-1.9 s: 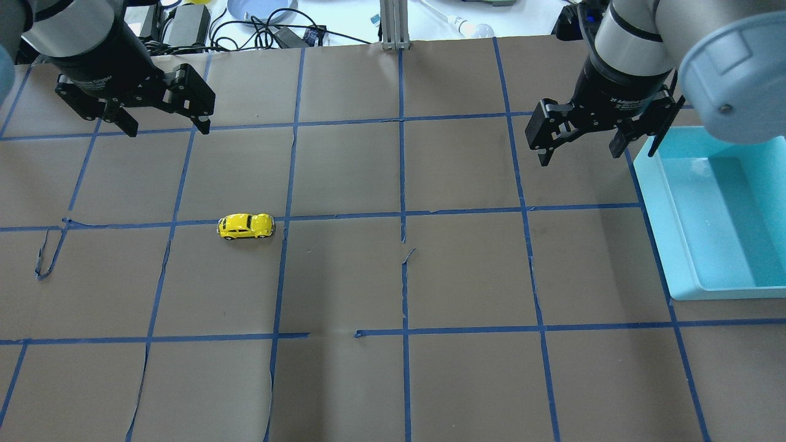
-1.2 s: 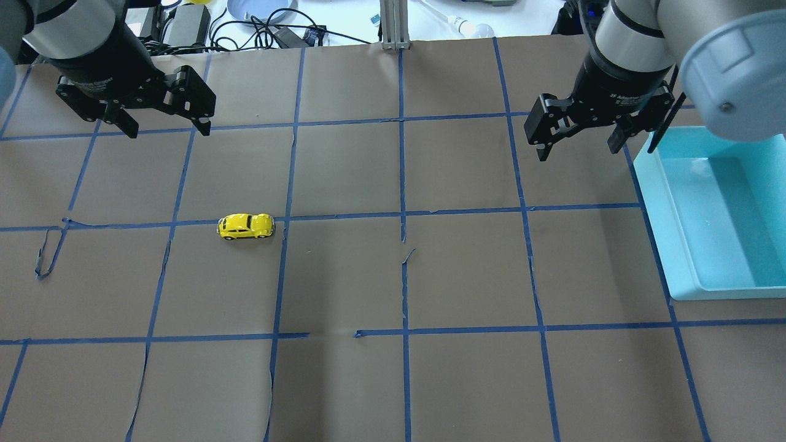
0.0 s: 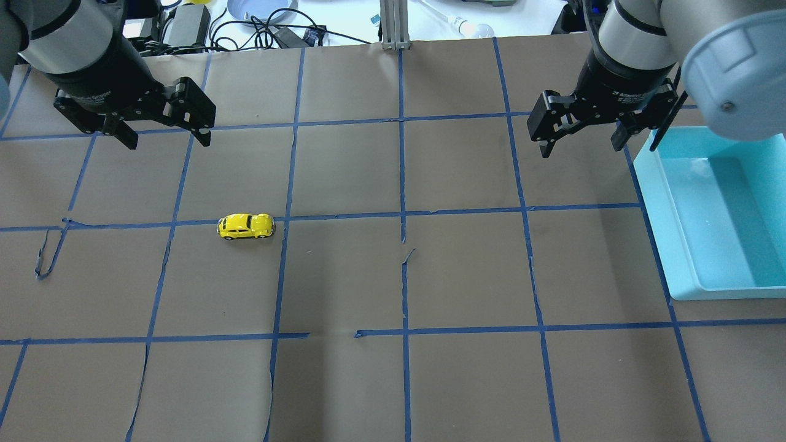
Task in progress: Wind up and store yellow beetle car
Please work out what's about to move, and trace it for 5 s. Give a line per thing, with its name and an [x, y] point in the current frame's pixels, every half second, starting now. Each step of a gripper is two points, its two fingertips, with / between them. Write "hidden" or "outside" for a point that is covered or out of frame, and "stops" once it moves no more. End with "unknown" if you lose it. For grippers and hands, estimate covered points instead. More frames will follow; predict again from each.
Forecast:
robot's left gripper: [139, 144]/[205, 140] [141, 147]/[207, 144] [142, 146]/[208, 143] [186, 170]/[239, 182] [216, 195]/[247, 225] [223, 192]/[234, 230] [238, 185]/[237, 221] [227, 186]/[224, 218] [233, 198]/[230, 225] [239, 200]/[237, 227] [238, 206]/[237, 231]

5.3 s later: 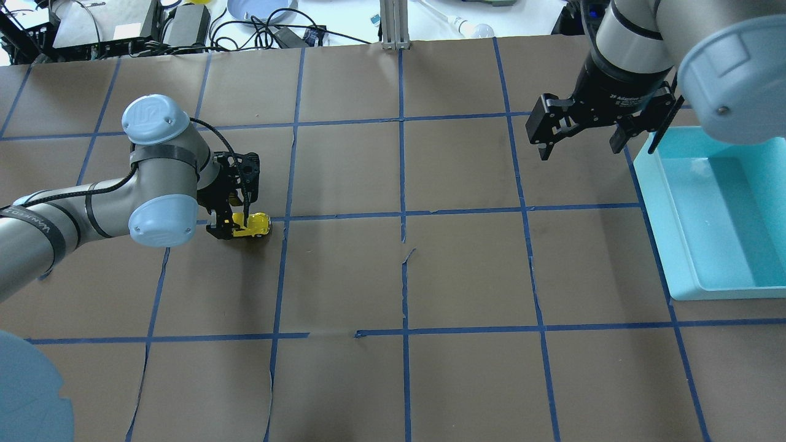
yellow beetle toy car: [243, 225] [243, 225] [243, 225] [242, 226] [237, 227] [231, 228] [222, 228] [207, 229] [194, 230] stops
robot's left gripper: [237, 204]/[235, 229] [236, 204]/[234, 228] [238, 212]/[236, 237] [241, 216]/[239, 239] [240, 219]/[238, 237] [236, 220]/[234, 238] [220, 220]/[219, 238] [204, 222]/[202, 240] [189, 223]/[187, 241] [186, 223]/[183, 242] [183, 208]/[178, 245]

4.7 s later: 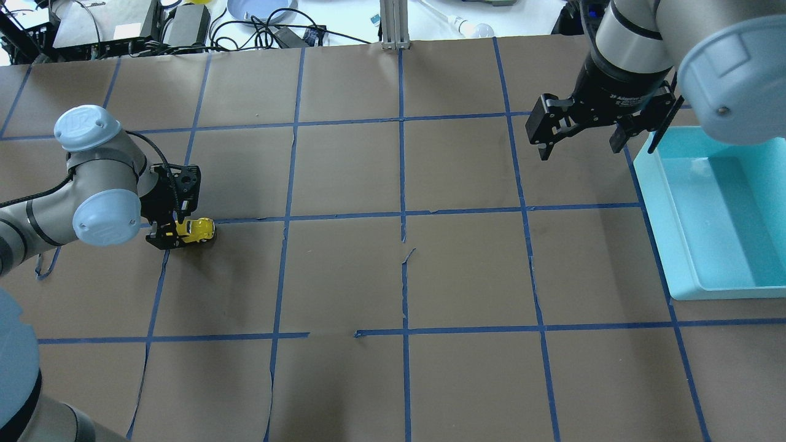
yellow beetle toy car: [188, 230] [188, 230] [188, 230] [188, 230] [178, 232] [167, 235] [155, 238] [142, 240] [125, 245] [133, 247] [261, 239]
robot's left gripper: [185, 215]/[181, 245] [183, 208]/[179, 245] [187, 211]/[182, 247] [187, 223]/[184, 241] [174, 225]/[170, 243] [164, 228]/[160, 246] [153, 232]/[149, 250] [139, 234]/[135, 252] [120, 240]/[115, 258] [112, 236]/[104, 265] [111, 229]/[100, 267]

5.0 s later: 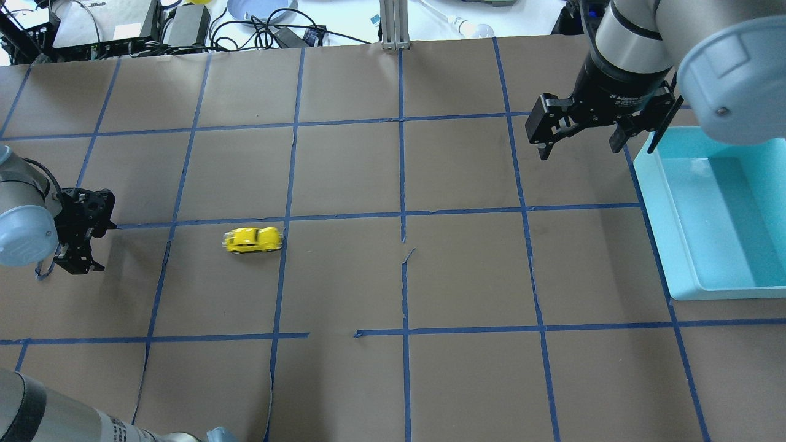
yellow beetle toy car: [253, 239] [501, 227] [585, 232] [599, 233] [599, 233] [599, 233] [599, 233] [599, 233] [599, 231] [598, 229] [604, 213]
robot's left gripper: [111, 229]/[100, 267] [111, 229]/[100, 267] [111, 229]/[101, 267] [111, 228]/[101, 266] [120, 206]/[116, 245] [143, 160]/[150, 198] [198, 142]/[235, 169] [190, 142]/[245, 153] [151, 151]/[215, 150] [131, 157]/[196, 151] [131, 156]/[196, 151]
robot's right gripper: [545, 154]/[611, 147] [545, 154]/[611, 148] [546, 154]/[611, 148] [545, 158]/[609, 150] [580, 164]/[625, 136] [611, 182]/[628, 141] [621, 212]/[618, 167] [617, 230]/[607, 188] [609, 242]/[596, 203] [605, 242]/[595, 213] [608, 224]/[602, 204]

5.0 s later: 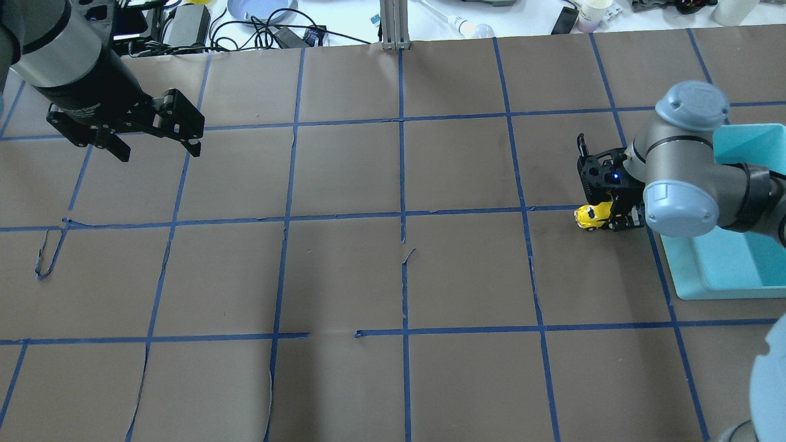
yellow beetle toy car: [603, 215] [625, 158] [680, 130] [723, 153] [724, 189] [717, 220] stops
robot's right gripper: [607, 225]/[601, 205] [629, 172]/[625, 150] [679, 135]/[675, 113] [743, 163]/[736, 142] [734, 198]/[727, 179] [726, 229]/[719, 210] [737, 228]/[727, 194] [747, 198]/[760, 159] [676, 154]/[728, 134] [603, 123]/[668, 126] [573, 128]/[639, 134]

